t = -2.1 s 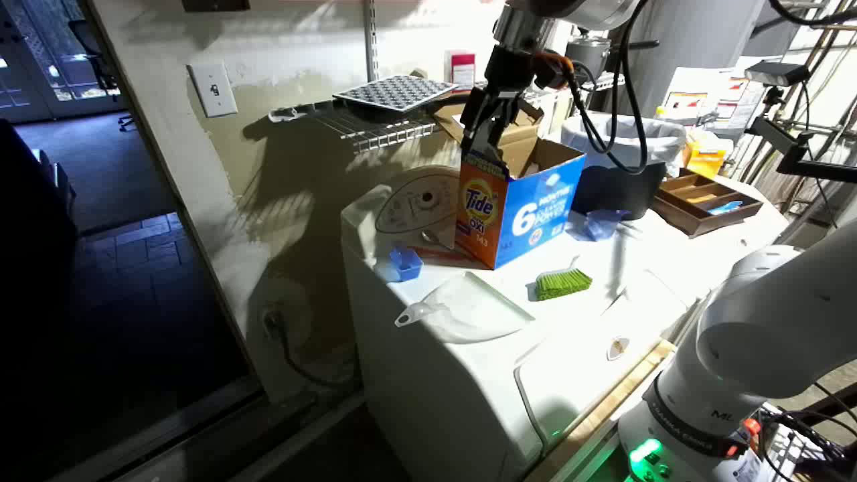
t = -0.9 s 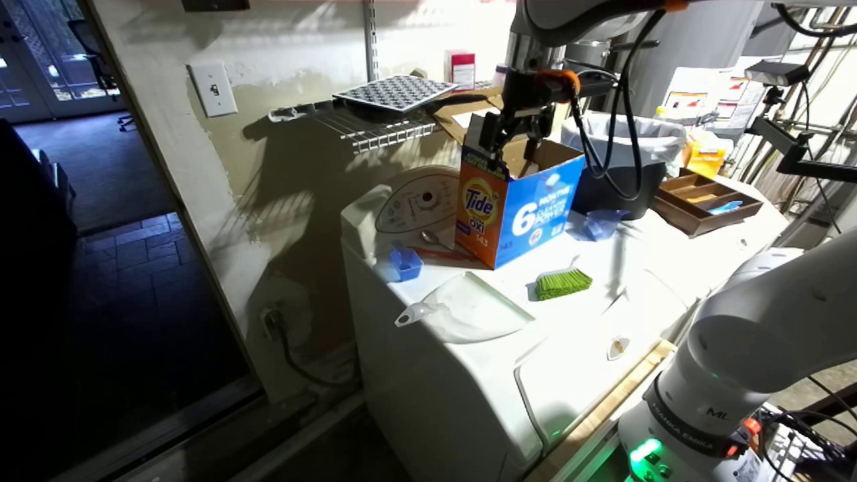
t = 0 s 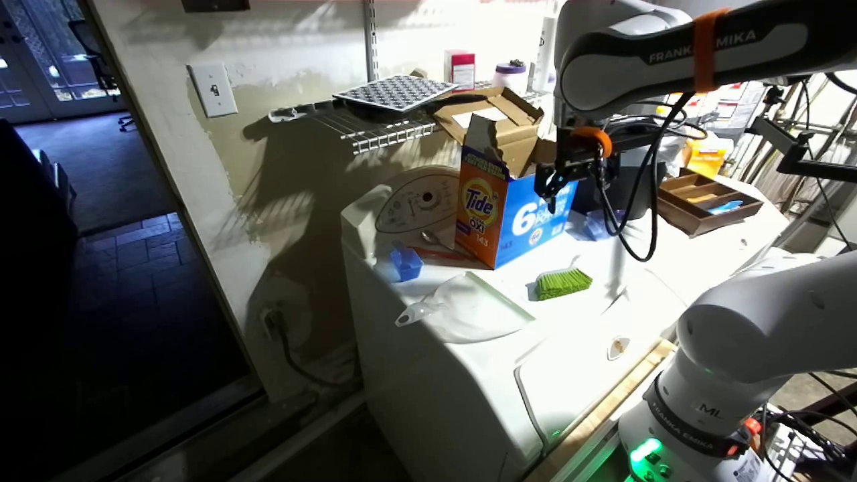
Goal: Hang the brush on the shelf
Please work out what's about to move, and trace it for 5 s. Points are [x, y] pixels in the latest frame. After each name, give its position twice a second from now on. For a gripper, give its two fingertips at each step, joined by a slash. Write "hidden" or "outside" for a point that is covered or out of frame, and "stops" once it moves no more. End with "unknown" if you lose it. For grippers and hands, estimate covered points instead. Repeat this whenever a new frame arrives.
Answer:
gripper: [596, 200]/[553, 211] [597, 204]/[553, 214] [595, 229]/[553, 228] [598, 231]/[558, 224] [603, 243]/[563, 235] [608, 251]/[570, 240] [605, 256]/[569, 241] [605, 257]/[569, 242] [605, 260]/[569, 246] [602, 269]/[566, 255] [601, 272]/[566, 259]

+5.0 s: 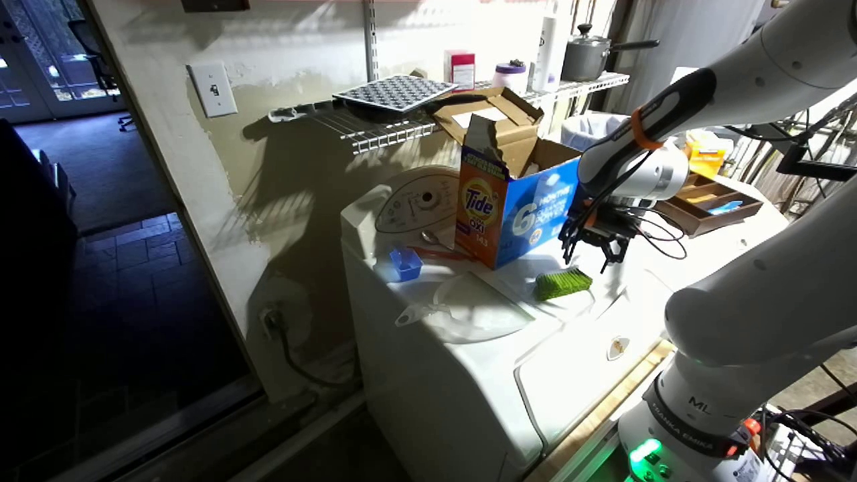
white hand brush with green bristles: [570, 281] [571, 281] [572, 278] [572, 267] [574, 245] [572, 225] [569, 209] [547, 183] [525, 155] [523, 153] [510, 147]
gripper: [601, 272]/[566, 259] [589, 274]/[573, 267] [582, 268]/[579, 267] [584, 258]/[580, 256] [582, 229]/[579, 228] [575, 206]/[571, 205] [574, 189]/[570, 188] [550, 158]/[545, 157] [522, 126]/[518, 126] stops

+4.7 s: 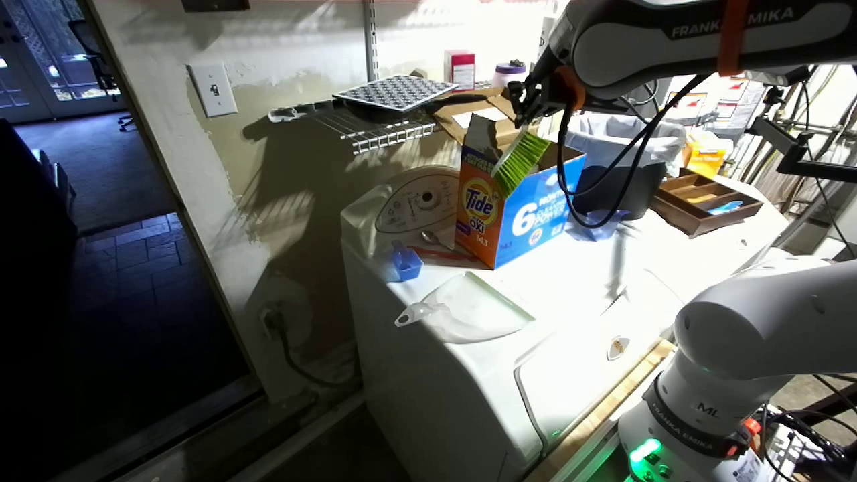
white hand brush with green bristles: [522, 153] [499, 142] [476, 131] [452, 109] [428, 85] [405, 60] [402, 53] [396, 41] [386, 32] stops
gripper: [521, 126]/[517, 125] [516, 125]/[512, 125] [469, 102]/[465, 103] [416, 67]/[412, 69] [382, 26]/[378, 29] [375, 22]/[372, 25] [374, 14]/[370, 17] [366, 1]/[363, 5] outside stops

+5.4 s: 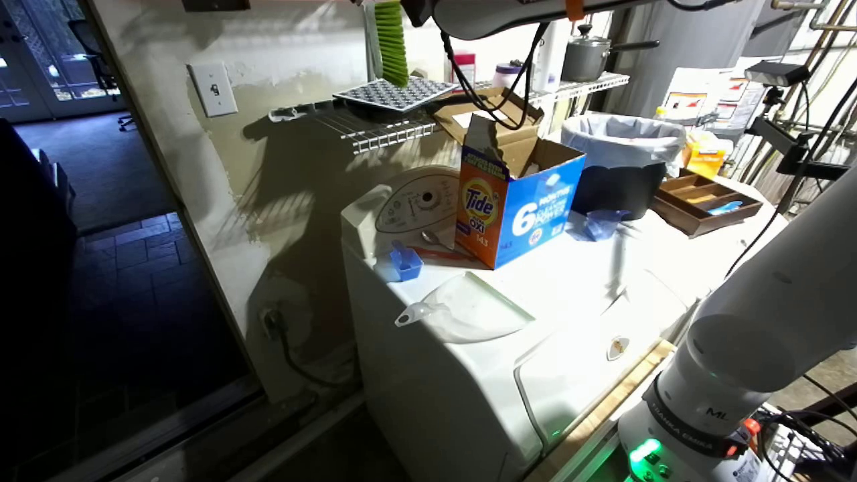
white hand brush with green bristles: [388, 29] [389, 29] [391, 29] [392, 28] [392, 29] [392, 29] [390, 31] [382, 35] [372, 39] [362, 43] [353, 43]
gripper: outside outside outside outside outside outside outside [376, 7]/[361, 22] outside/[359, 26] outside/[361, 8] outside

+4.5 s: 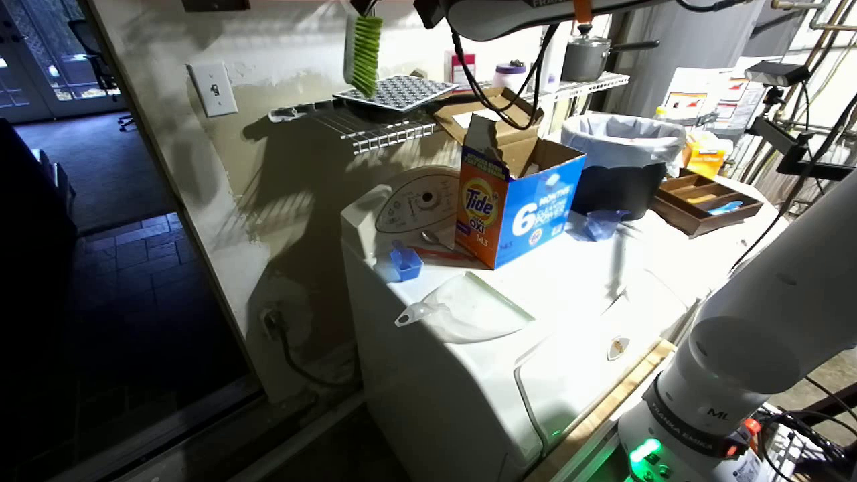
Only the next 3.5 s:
white hand brush with green bristles: [363, 43] [354, 43] [345, 44] [339, 44] [339, 44] [341, 44] [341, 44] [362, 42]
gripper: outside/[361, 9] outside outside outside outside outside outside outside/[431, 5]

